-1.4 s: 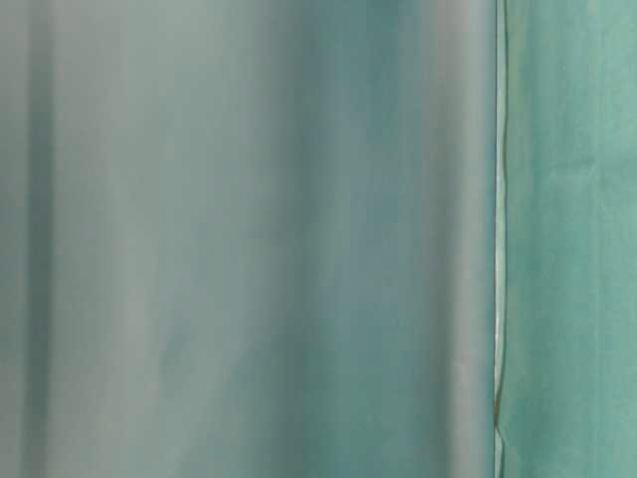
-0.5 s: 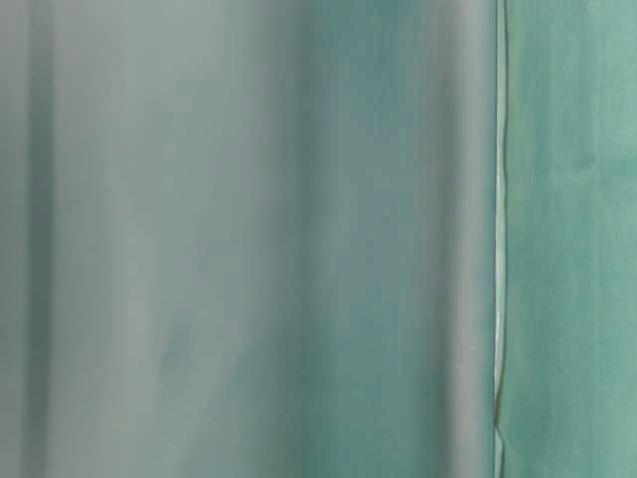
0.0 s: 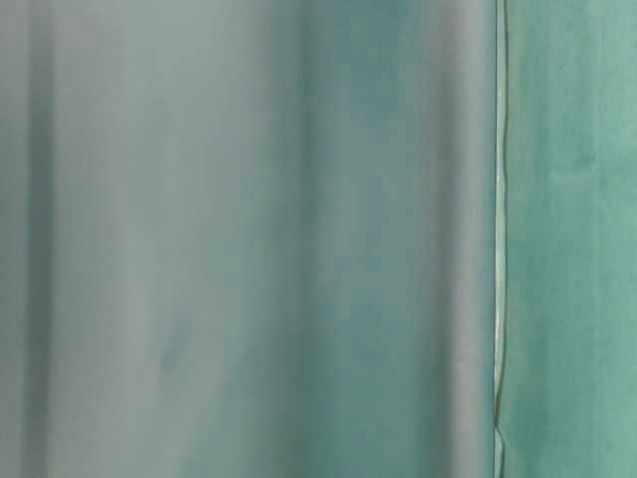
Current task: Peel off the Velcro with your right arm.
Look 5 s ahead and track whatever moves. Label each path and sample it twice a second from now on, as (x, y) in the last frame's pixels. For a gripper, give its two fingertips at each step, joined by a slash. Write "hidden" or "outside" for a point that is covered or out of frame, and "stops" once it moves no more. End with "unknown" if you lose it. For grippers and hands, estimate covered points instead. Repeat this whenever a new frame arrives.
black Velcro strap: hidden hidden hidden hidden hidden hidden hidden hidden hidden (536, 204) (417, 258)
left gripper: outside outside outside (361, 217)/(353, 214) (498, 226)/(491, 221) (606, 211)/(599, 206) (635, 201)/(635, 199) (635, 201)/(635, 199) (629, 202)/(626, 200) (553, 219)/(547, 214) (436, 273)/(430, 267)

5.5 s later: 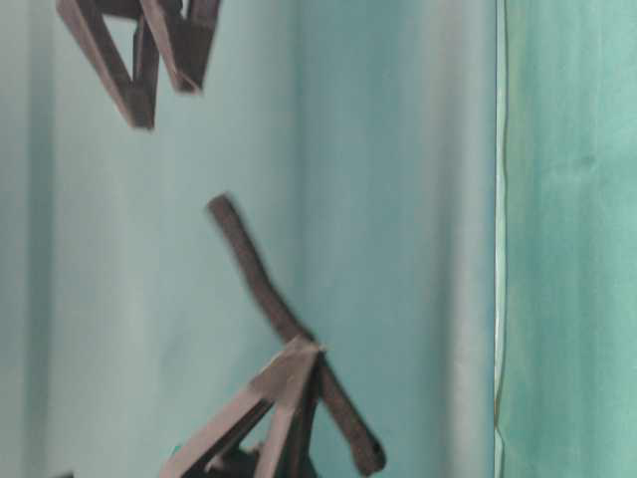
black Velcro strap: (295, 335) (243, 385) (241, 401) (246, 409) (250, 410) (251, 410) (252, 411) (255, 408) (257, 408) (267, 404) (279, 402)
left gripper: (318, 348)/(305, 340) (270, 405)/(254, 398) (268, 426)/(253, 419) (273, 434)/(257, 427) (276, 434)/(261, 427) (277, 434)/(261, 427) (278, 434)/(262, 427) (281, 429)/(266, 423) (281, 428)/(266, 421) (292, 425)/(277, 418) (307, 422)/(292, 415)
right gripper: (143, 126)/(189, 91) (174, 212)/(242, 195) (165, 243)/(234, 237) (166, 266)/(236, 265) (180, 283)/(251, 284) (190, 294)/(263, 298) (196, 301)/(270, 304) (195, 304)/(273, 307) (204, 305)/(278, 308) (211, 307)/(285, 312) (217, 317)/(288, 323)

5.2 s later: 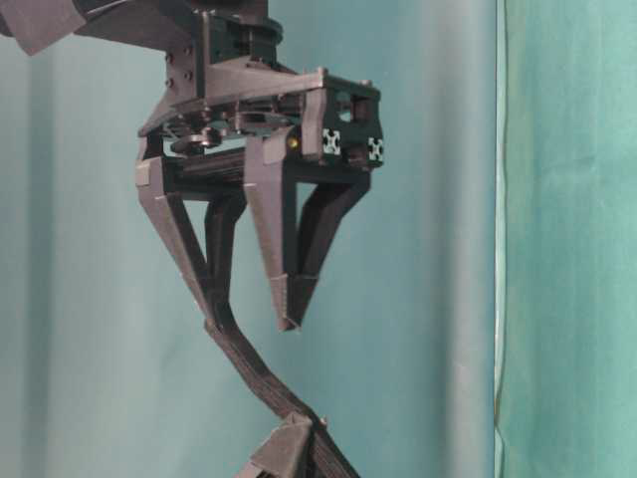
black Velcro strap: (284, 401) (286, 402) (286, 405) (280, 405) (272, 400) (268, 397) (266, 394) (264, 391) (263, 391) (265, 394) (279, 406)
left gripper: (313, 421)/(297, 414) (316, 424)/(300, 417) (316, 428)/(300, 421) (308, 427)/(292, 420) (297, 424)/(281, 417) (294, 423)/(278, 417) (290, 422)/(274, 415) (282, 419)/(267, 413) (282, 420)/(267, 414) (283, 422)/(268, 416) (290, 429)/(276, 423)
right gripper: (219, 323)/(289, 329) (236, 323)/(257, 323) (241, 322)/(251, 322) (247, 324)/(257, 324) (262, 331)/(272, 331) (284, 349)/(293, 349) (293, 377)/(303, 376) (322, 404)/(332, 402) (371, 421)/(382, 419) (410, 430)/(422, 428) (402, 403)/(415, 401)

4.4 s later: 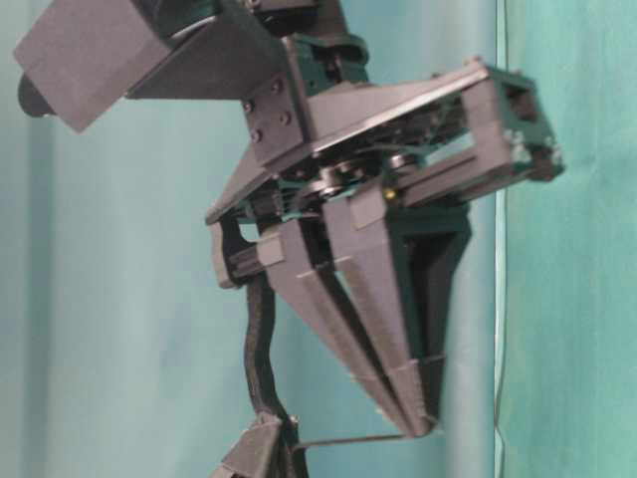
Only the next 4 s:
black Velcro strap: (263, 391) (277, 404) (291, 416) (292, 418) (284, 420) (280, 421) (309, 426) (307, 428) (317, 426)
left gripper: (282, 421)/(267, 414) (289, 428)/(274, 422) (297, 435)/(282, 429) (301, 444)/(286, 438) (303, 464)/(288, 459) (297, 476)/(282, 471) (327, 476)/(314, 476) (327, 476)/(313, 476) (336, 476)/(322, 476)
right gripper: (411, 435)/(423, 433) (404, 408)/(417, 406) (396, 380)/(410, 378) (367, 345)/(429, 331) (340, 272)/(397, 259) (309, 205)/(348, 197) (297, 195)/(318, 196) (306, 189)/(324, 189) (311, 185)/(329, 185)

